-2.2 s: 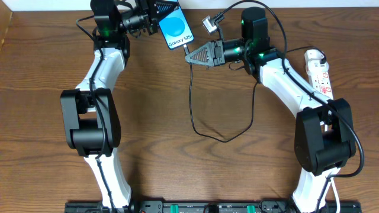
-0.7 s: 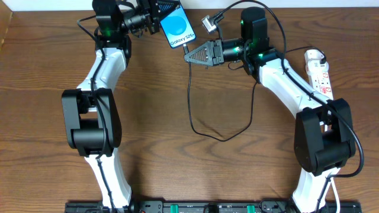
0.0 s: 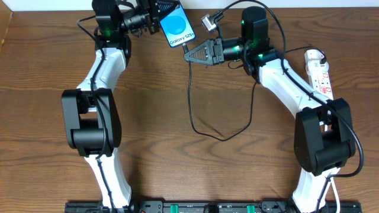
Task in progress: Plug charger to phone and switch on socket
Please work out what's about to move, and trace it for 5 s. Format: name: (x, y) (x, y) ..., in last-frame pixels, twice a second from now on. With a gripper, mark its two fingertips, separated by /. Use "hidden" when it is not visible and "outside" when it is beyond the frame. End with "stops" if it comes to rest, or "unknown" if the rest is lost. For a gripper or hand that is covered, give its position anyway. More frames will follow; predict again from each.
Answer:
blue-screen Galaxy phone: (174, 22) (174, 22) (174, 23) (174, 23) (174, 24) (175, 31) (175, 47) (176, 55) (176, 70) (172, 86) (169, 89)
black charger cable: (242, 131) (242, 131) (242, 131) (242, 131) (242, 131) (244, 129) (247, 126) (248, 127) (253, 131) (256, 135) (256, 135)
robot's left gripper: (180, 7)/(180, 7) (180, 7)/(180, 7) (180, 8)/(180, 7) (181, 8)/(181, 8) (183, 11)/(183, 10) (182, 18)/(182, 17) (183, 42)/(183, 42) (181, 42)/(181, 41) (178, 62)/(179, 61) (174, 78)/(174, 78) (173, 79)/(174, 79)
robot's right gripper: (185, 56)/(185, 56) (185, 56)/(185, 56) (185, 55)/(185, 55) (185, 55)/(185, 55) (185, 54)/(185, 55) (189, 53)/(189, 56) (204, 56)/(207, 60) (206, 61)/(212, 65) (207, 64)/(214, 68) (207, 66)/(214, 69) (204, 68)/(211, 71)

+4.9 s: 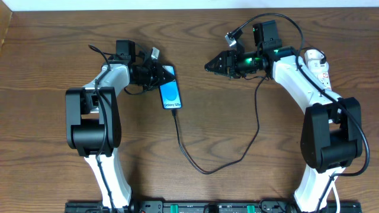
robot's left gripper: (173, 79)/(174, 79) (172, 85)/(173, 85) (170, 87)/(173, 84) (169, 86)/(176, 82) (169, 86)/(178, 80) (167, 86)/(178, 78) (159, 88)/(173, 80) (151, 89)/(168, 81) (132, 69)/(153, 62) (122, 53)/(147, 46) (122, 53)/(147, 46)
robot's right gripper: (204, 67)/(211, 71) (204, 68)/(211, 71) (204, 68)/(211, 71) (204, 68)/(211, 71) (204, 68)/(211, 71) (205, 68)/(211, 72) (205, 68)/(211, 72) (205, 69)/(211, 72) (212, 77)/(219, 80) (295, 63)/(295, 63) (344, 74)/(344, 74)

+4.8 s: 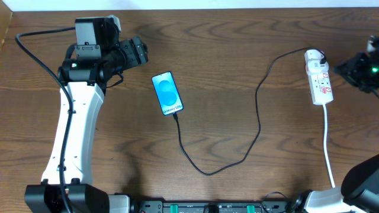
robot's right gripper: (334, 69)/(334, 69) (342, 86)/(342, 86) (338, 80)/(338, 80) (327, 75)/(327, 75) (320, 75)/(320, 75) stops

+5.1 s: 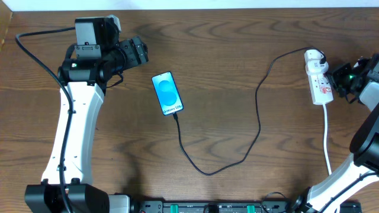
robot's left gripper: (122, 53)/(147, 46) (122, 53)/(147, 46) (122, 53)/(147, 46) (122, 53)/(147, 46) (122, 53)/(147, 46) (122, 53)/(147, 46) (122, 53)/(147, 46) (122, 53)/(147, 46) (122, 53)/(147, 46) (107, 56)/(135, 48) (97, 71)/(129, 71)
robot's right gripper: (319, 75)/(319, 75) (318, 75)/(318, 75) (337, 81)/(337, 82) (321, 83)/(341, 95) (316, 103)/(343, 114) (307, 100)/(342, 98) (300, 112)/(333, 118) (300, 116)/(332, 122) stops

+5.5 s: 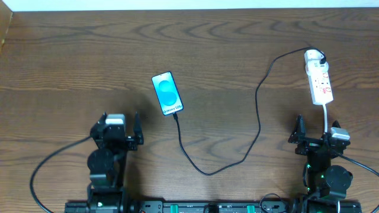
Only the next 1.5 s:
robot's left gripper: (106, 113)/(135, 115) (106, 121)/(135, 122) stops

